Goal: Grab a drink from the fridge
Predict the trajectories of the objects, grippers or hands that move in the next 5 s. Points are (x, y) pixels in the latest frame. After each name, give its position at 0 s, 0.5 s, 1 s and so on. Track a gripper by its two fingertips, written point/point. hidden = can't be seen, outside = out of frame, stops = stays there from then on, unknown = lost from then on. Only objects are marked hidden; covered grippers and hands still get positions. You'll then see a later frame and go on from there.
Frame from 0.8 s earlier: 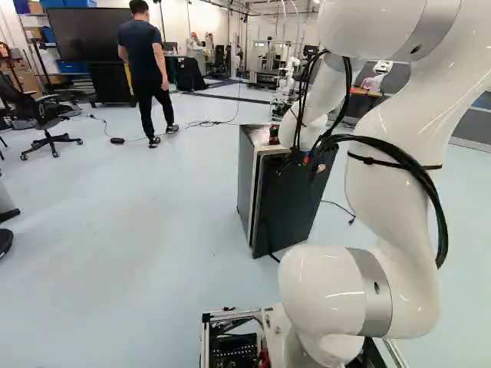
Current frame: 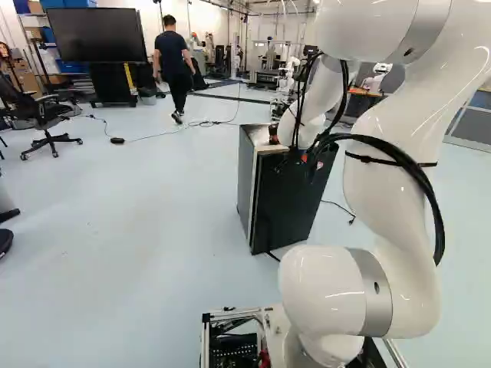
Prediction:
robot's right gripper: (277, 170)/(301, 161) (275, 166)/(298, 157) (274, 164)/(298, 155) (273, 162)/(297, 154) (273, 163)/(297, 154) (272, 167)/(297, 158) (268, 162)/(293, 152) (262, 146)/(288, 138) (265, 132)/(292, 127) (266, 127)/(293, 125) (265, 126)/(290, 125)

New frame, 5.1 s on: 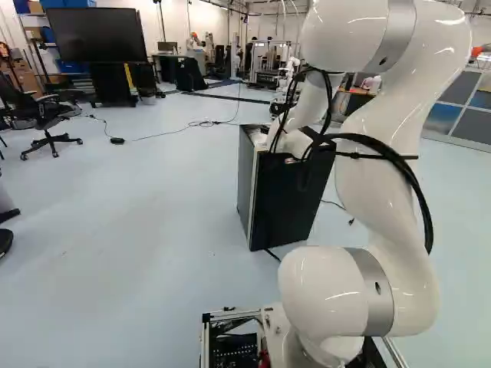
robot's right gripper: (265, 126)/(290, 125) (264, 129)/(289, 129) (262, 129)/(287, 129) (267, 128)/(280, 128) (269, 124)/(279, 124) (270, 118)/(280, 118) (271, 114)/(280, 114) (270, 115)/(279, 115) (268, 119)/(278, 119) (266, 126)/(276, 126) (264, 139)/(275, 139)

